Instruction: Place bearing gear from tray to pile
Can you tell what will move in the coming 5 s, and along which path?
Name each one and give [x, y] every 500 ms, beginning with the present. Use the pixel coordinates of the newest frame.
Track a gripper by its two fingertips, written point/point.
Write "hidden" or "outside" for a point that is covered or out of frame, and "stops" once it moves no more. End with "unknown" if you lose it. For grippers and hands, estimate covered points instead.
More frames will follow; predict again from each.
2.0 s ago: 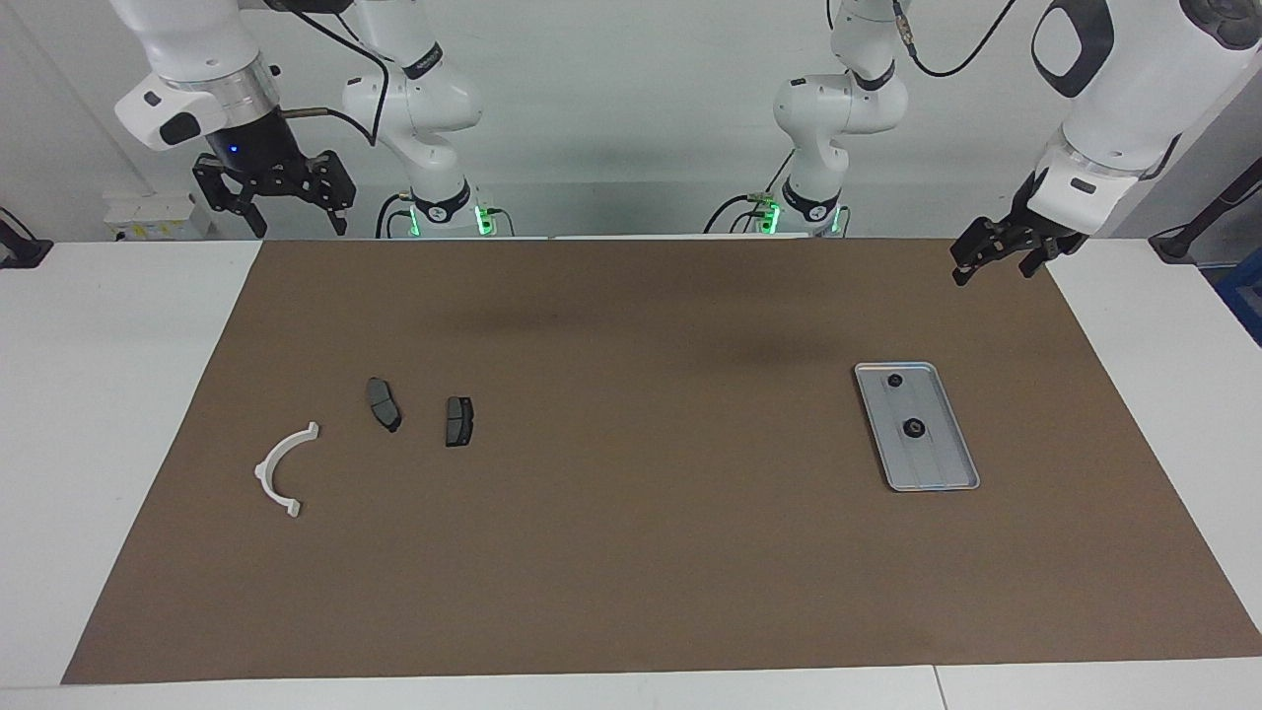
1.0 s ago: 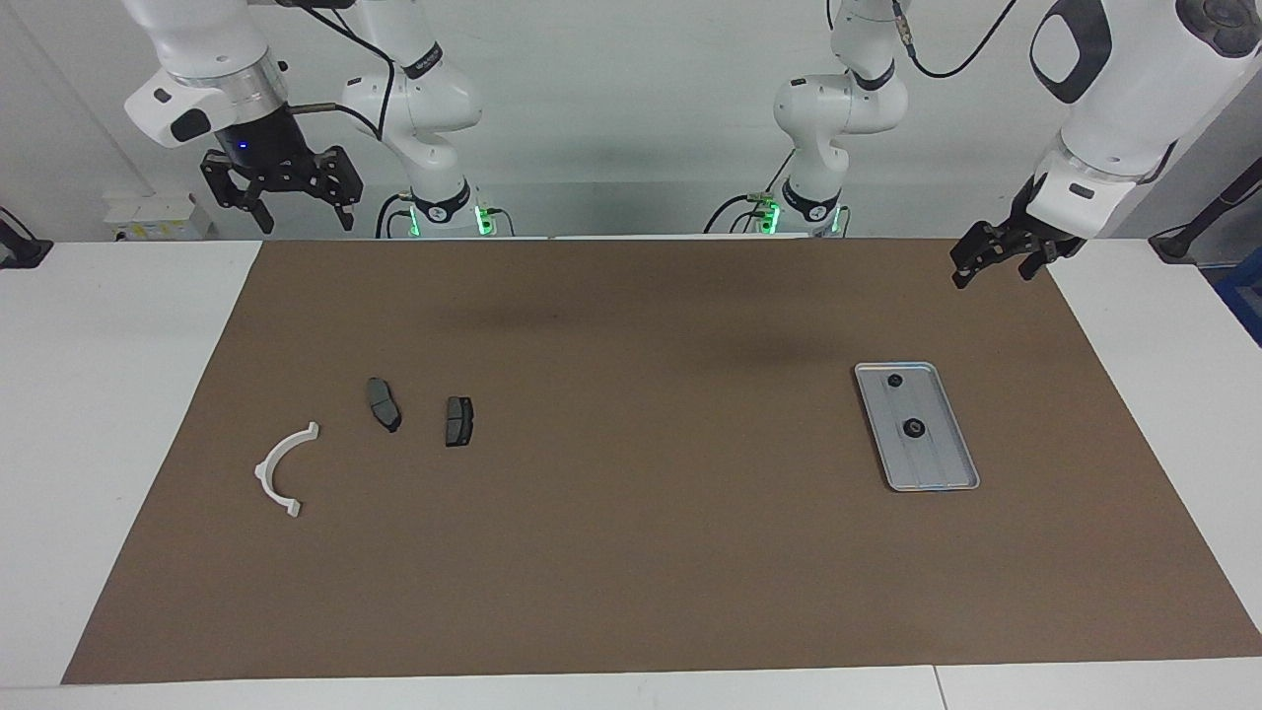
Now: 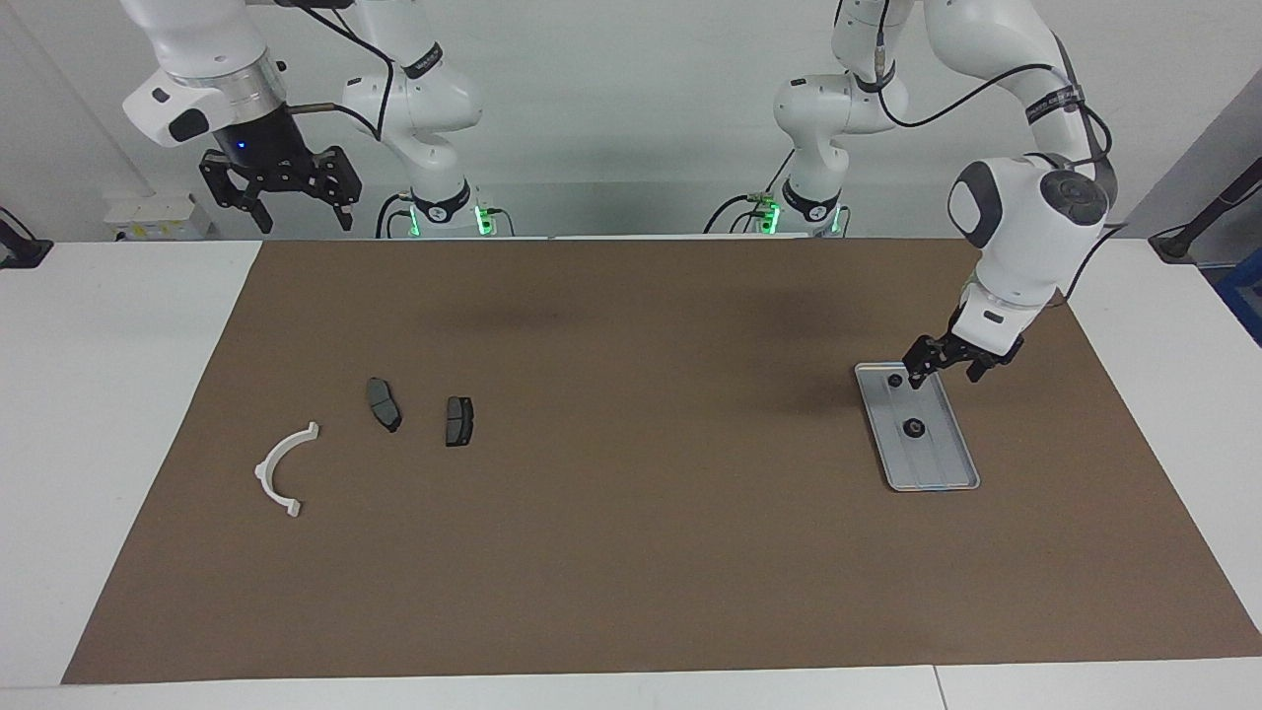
larger black bearing gear: [913, 428] [913, 428] [913, 428] [913, 428] [913, 428] [913, 428] [897, 422] [784, 407] [689, 412] [670, 418] [675, 417]
robot's left gripper: [919, 384]/[972, 377] [897, 410]/[947, 403] [894, 429]/[943, 421] [901, 430]/[935, 424] [903, 430]/[933, 425] [905, 431]/[928, 427] [902, 426]/[919, 422] [791, 413]/[808, 405] [669, 413]/[685, 404] [666, 426]/[681, 416] [669, 424]/[684, 414]

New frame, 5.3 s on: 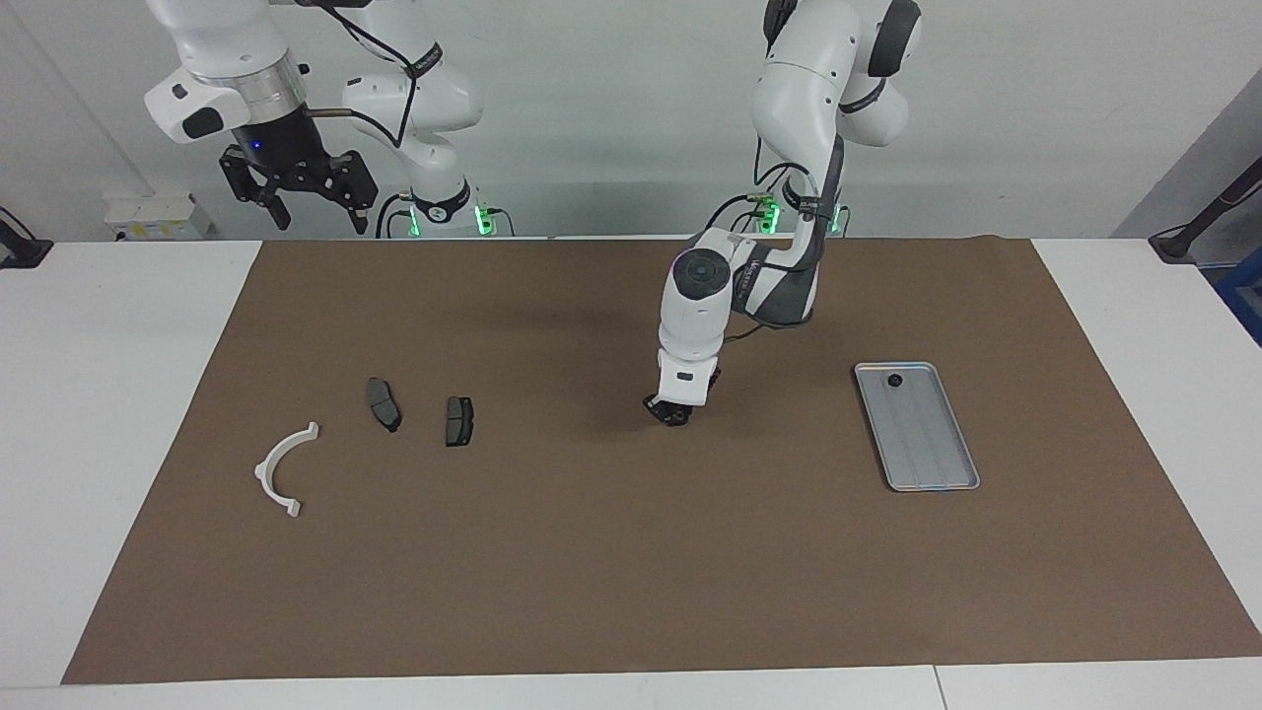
robot's left gripper: [670, 424]/[684, 414] [672, 429]/[709, 405] [788, 412]/[837, 389] [865, 411]/[914, 398] [898, 401]/[938, 395] [884, 385]/[914, 381] [889, 386]/[914, 382] [885, 386]/[910, 382] stops
robot's right gripper: [288, 225]/[360, 230] [289, 225]/[360, 230] [345, 229]/[411, 243] [449, 274]/[506, 294] [563, 338]/[611, 364] [629, 373]/[675, 399] [648, 397]/[694, 422] [658, 396]/[707, 417] [659, 405]/[707, 424] [659, 410]/[703, 427] [673, 418]/[691, 425]

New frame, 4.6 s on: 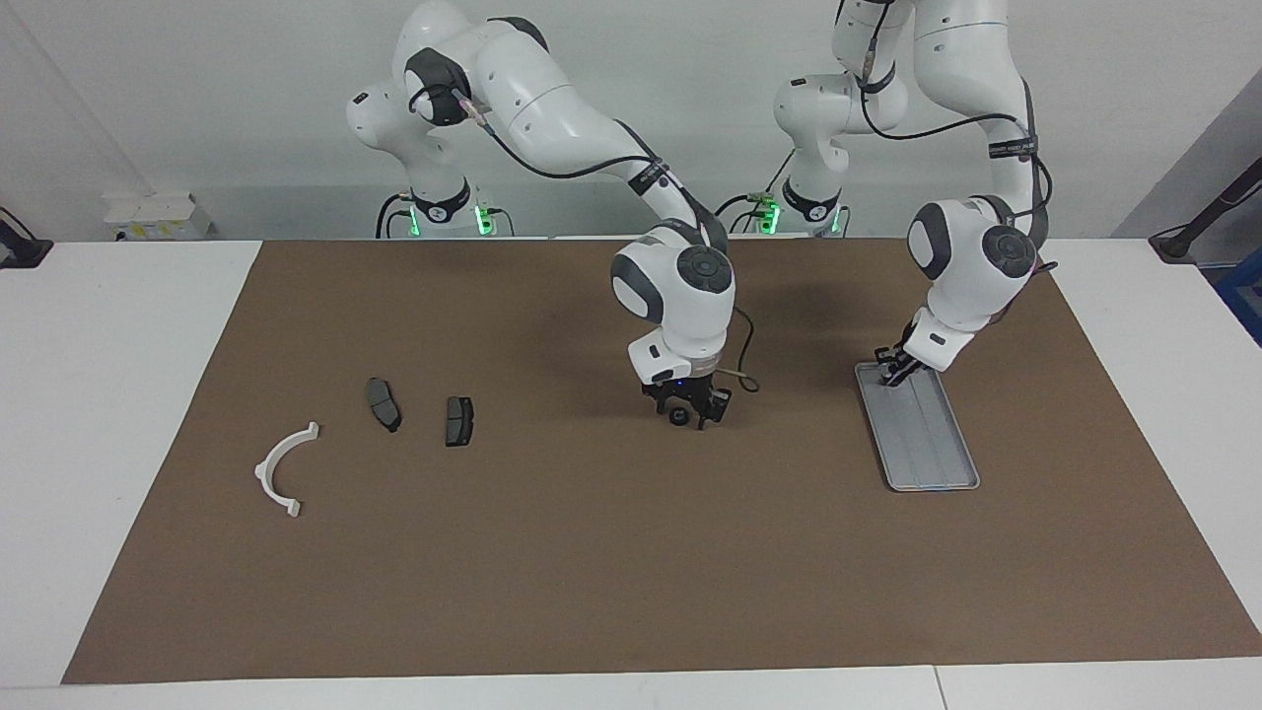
larger black bearing gear: [678, 416] [680, 416] [566, 417] [411, 418] [388, 471] [400, 500] stops
smaller black bearing gear: [893, 379] [892, 380] [825, 390] [734, 403] [701, 423] stops
robot's left gripper: [888, 381]/[900, 380] [896, 384]/[908, 381] [827, 384]/[838, 379] [730, 400]/[741, 394] [702, 427]/[712, 421] [691, 431]/[701, 425] [687, 436]/[710, 424] [755, 427]/[798, 401] [896, 345]/[947, 327] [940, 296]/[996, 286] [936, 302]/[995, 296]
robot's right gripper: [661, 411]/[701, 427] [673, 418]/[691, 425] [600, 398]/[622, 404] [386, 407]/[414, 406] [372, 475]/[396, 473] [388, 505]/[411, 504] [387, 504]/[421, 502] [398, 447]/[460, 449] [569, 367]/[622, 388] [651, 369]/[699, 392] [664, 390]/[710, 412]

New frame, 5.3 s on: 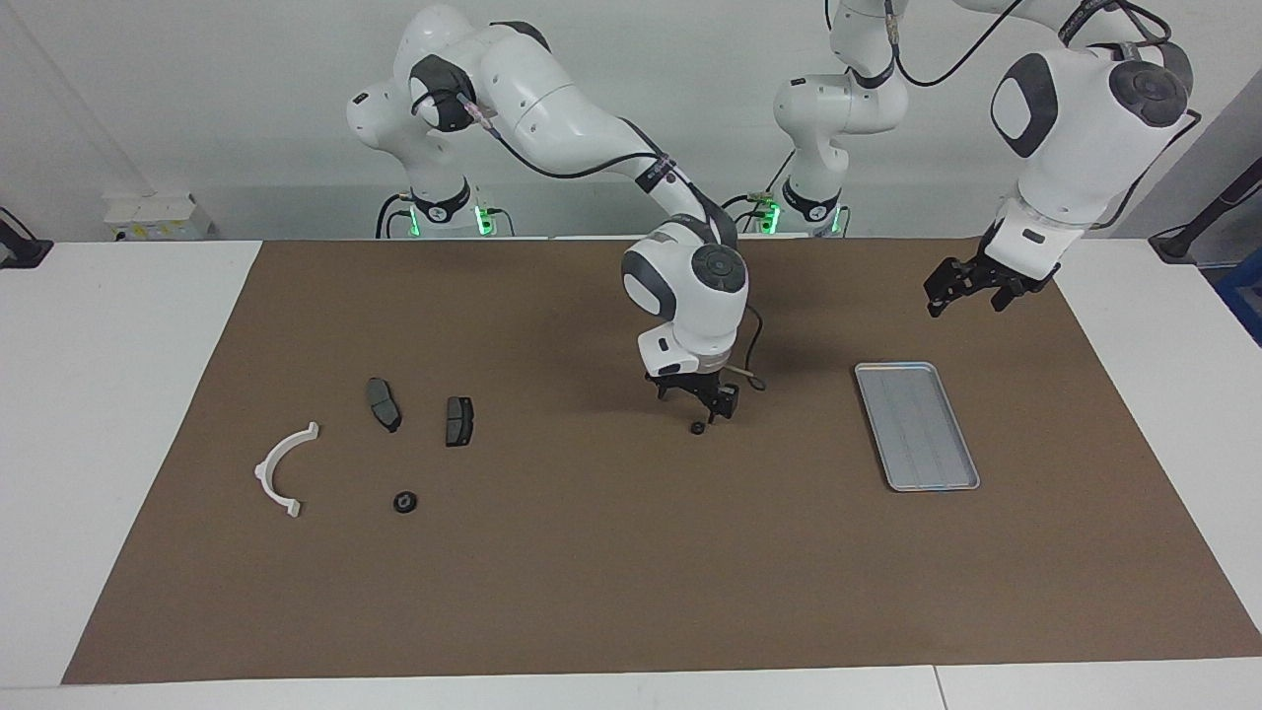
smaller black bearing gear: [696, 428] [696, 428] [696, 428] [695, 428] [673, 425] [538, 420] [373, 475] [332, 513] [335, 524] [339, 533] [339, 534]
robot's left gripper: [938, 311]/[996, 305] [942, 308]/[1000, 302] [942, 302]/[1000, 296] [940, 298]/[999, 292] [946, 280]/[1008, 274] stops
robot's right gripper: [664, 398]/[710, 421] [667, 406]/[713, 428] [669, 413]/[711, 433] [684, 423]/[699, 430] [666, 424]/[681, 431] [523, 415]/[544, 418] [344, 479]/[367, 476] [322, 513]/[343, 510] [329, 532]/[349, 529] [324, 534]/[359, 529] [311, 478]/[379, 469]

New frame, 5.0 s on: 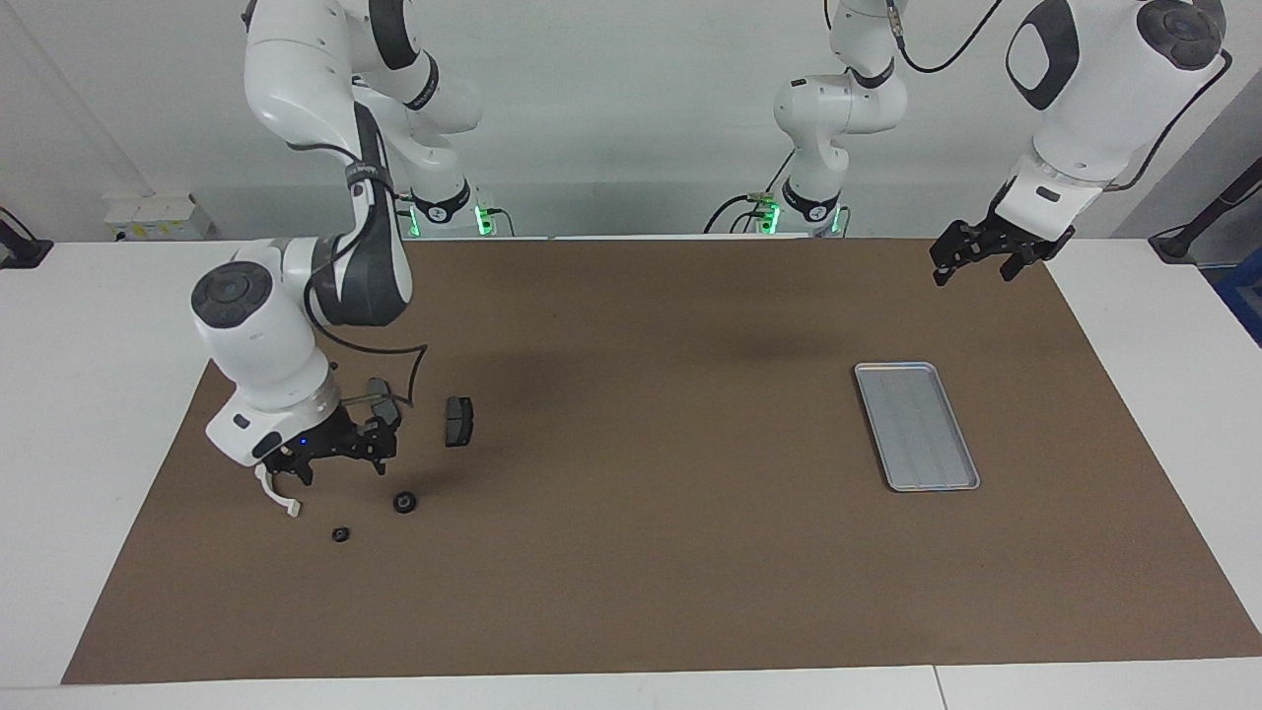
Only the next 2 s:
robot's right gripper: [312, 482]/[379, 472] [282, 379]/[358, 371] [261, 270]/[342, 265] [244, 230]/[325, 225] [264, 250]/[341, 245]

